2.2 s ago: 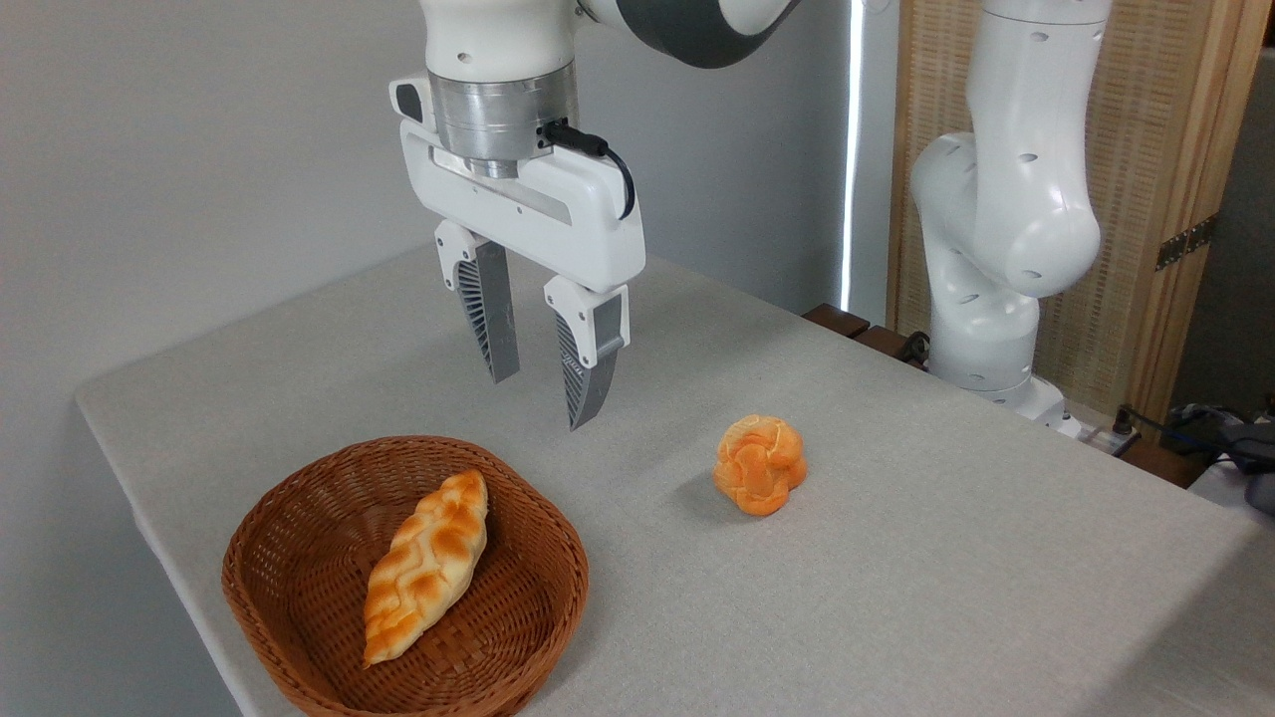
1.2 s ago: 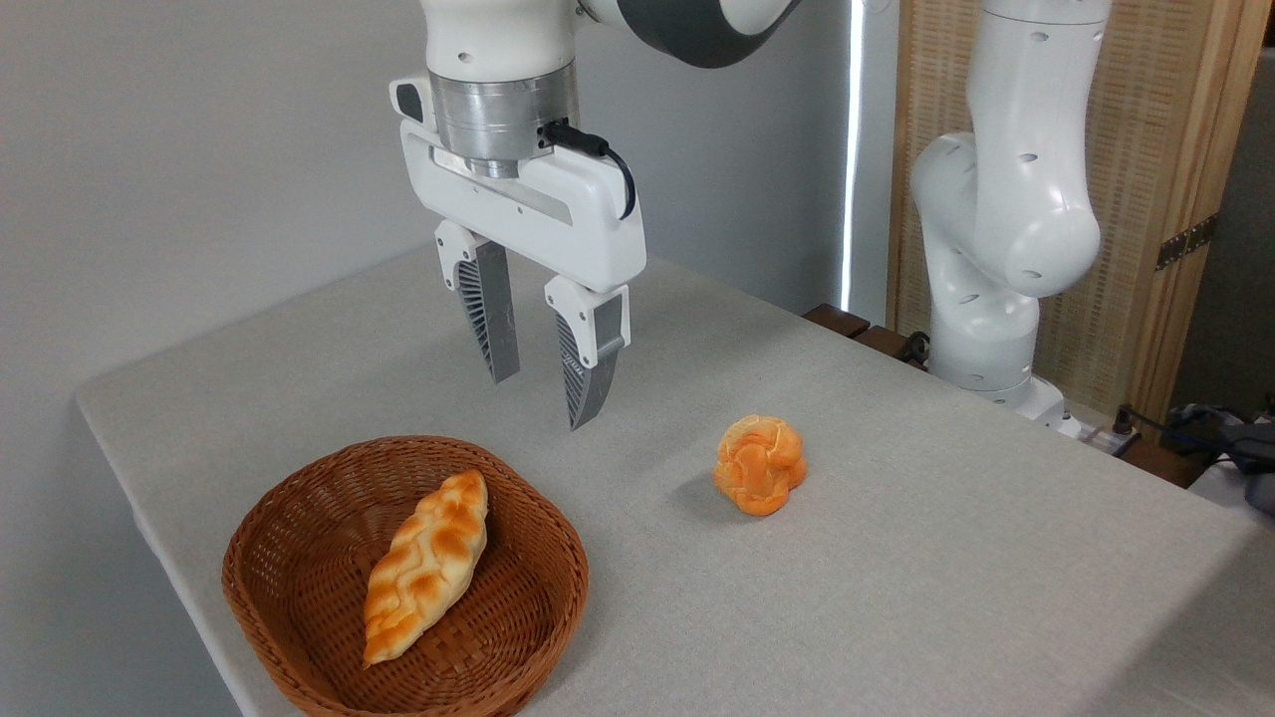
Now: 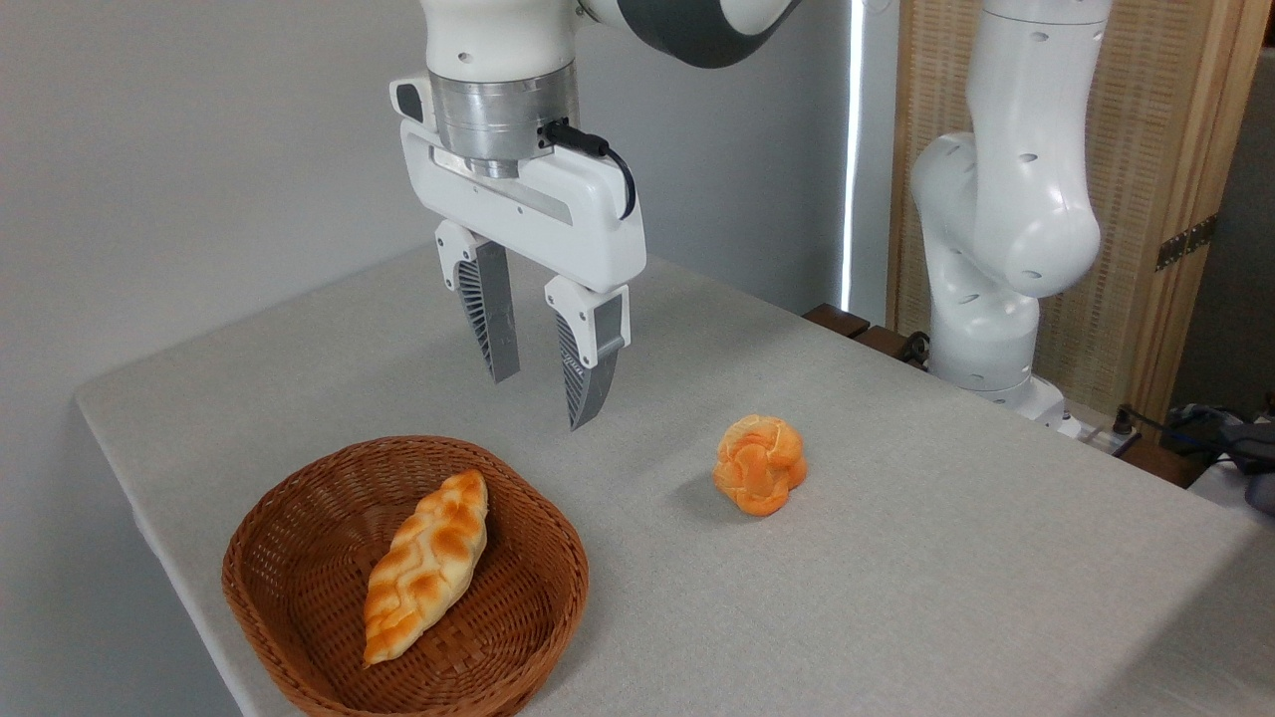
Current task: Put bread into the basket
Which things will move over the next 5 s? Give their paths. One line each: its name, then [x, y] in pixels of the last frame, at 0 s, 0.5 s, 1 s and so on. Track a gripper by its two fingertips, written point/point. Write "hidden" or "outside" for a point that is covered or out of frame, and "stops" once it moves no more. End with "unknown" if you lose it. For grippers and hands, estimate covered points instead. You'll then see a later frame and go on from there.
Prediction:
round orange bread roll: [759, 464] [759, 464] [759, 464] [759, 464] [759, 464] [759, 464] [756, 466] [753, 468] [747, 469] [696, 464] [544, 477]
robot gripper: [504, 378]/[582, 426] [504, 380]/[582, 428] [507, 382]/[583, 433] [510, 384]/[584, 438] [632, 446]/[703, 502] [701, 448]/[771, 498] [709, 449]/[766, 490] [717, 450]/[761, 482] [720, 449]/[752, 473] [674, 438]/[695, 456] [529, 435]/[547, 455]

